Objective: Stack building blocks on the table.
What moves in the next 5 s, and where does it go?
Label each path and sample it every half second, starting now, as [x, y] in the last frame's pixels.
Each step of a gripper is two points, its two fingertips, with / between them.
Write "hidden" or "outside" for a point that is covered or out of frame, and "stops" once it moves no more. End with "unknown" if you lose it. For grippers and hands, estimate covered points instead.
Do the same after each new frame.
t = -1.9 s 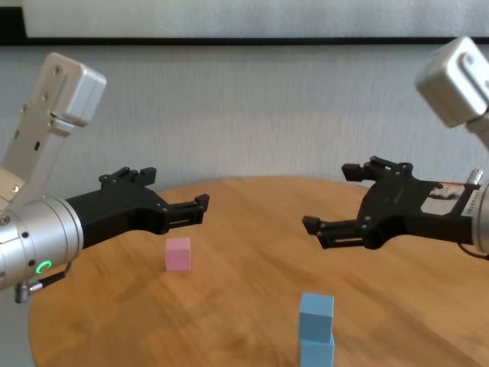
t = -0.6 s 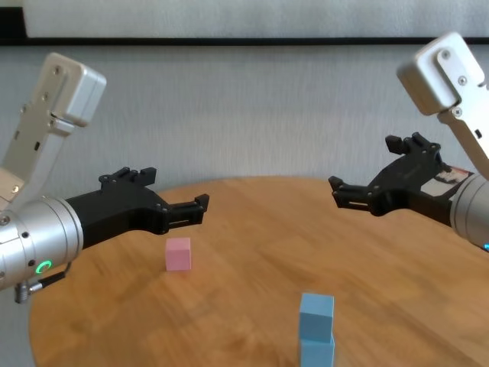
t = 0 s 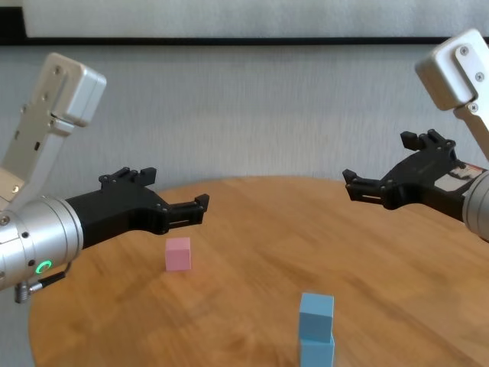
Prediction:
robot's left gripper: [151, 167]/[200, 190] [143, 171]/[193, 192] [136, 187]/[185, 203] [142, 201]/[191, 215] [148, 207]/[197, 220] [148, 216]/[198, 228] [145, 227]/[195, 239] [146, 232]/[197, 242] stops

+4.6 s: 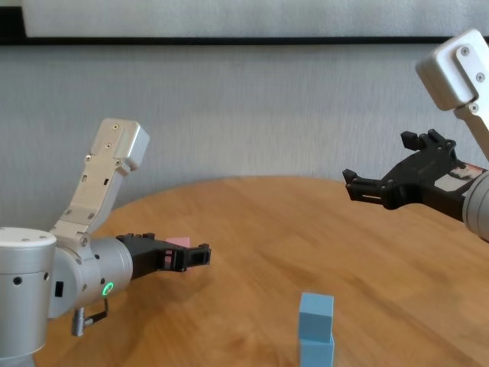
pink cube: [178, 254] [178, 253] [179, 252] [180, 251] [180, 251] [181, 250] [201, 244] [233, 235] [261, 229] [279, 236] [296, 244]
robot's left gripper: [148, 235]/[198, 244] [148, 234]/[196, 243] [155, 235]/[189, 242] [161, 237]/[183, 241] [161, 237]/[182, 240] [164, 235]/[184, 239] [177, 225]/[197, 230] [206, 209]/[226, 217] [246, 210]/[265, 220] [269, 219]/[288, 230] [290, 221]/[309, 234]

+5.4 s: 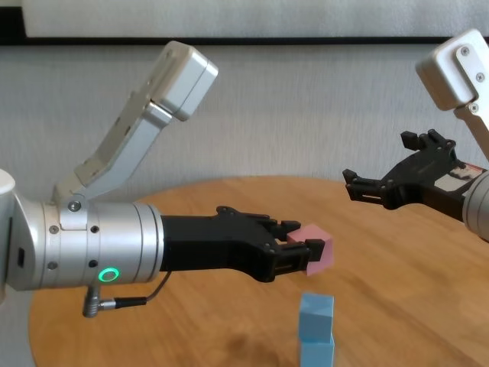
pink cube: [310, 249] [312, 258] [315, 261] [319, 272] [318, 279] [317, 285] [317, 289] stops
robot's left gripper: [298, 224]/[317, 237] [301, 230]/[319, 243] [304, 234]/[322, 247] [306, 243]/[324, 257] [305, 251]/[323, 265] [307, 257]/[325, 272] [306, 260]/[324, 275] [306, 260]/[324, 275] [304, 258]/[326, 276] [298, 245]/[334, 273] [267, 203]/[317, 231]

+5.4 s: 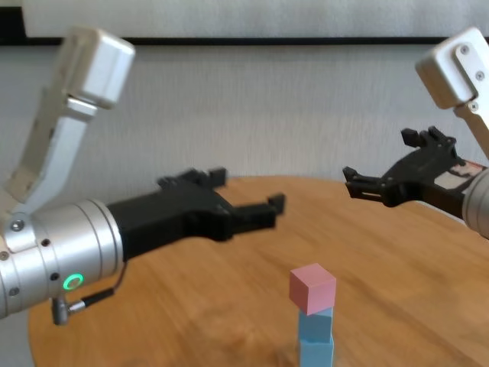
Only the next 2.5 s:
robot's left gripper: [220, 161]/[275, 183] [168, 140]/[227, 155] [147, 150]/[207, 162] [141, 147]/[201, 161] stops
robot's right gripper: [333, 165]/[386, 130] [303, 146]/[359, 111] [291, 143]/[349, 109] stops

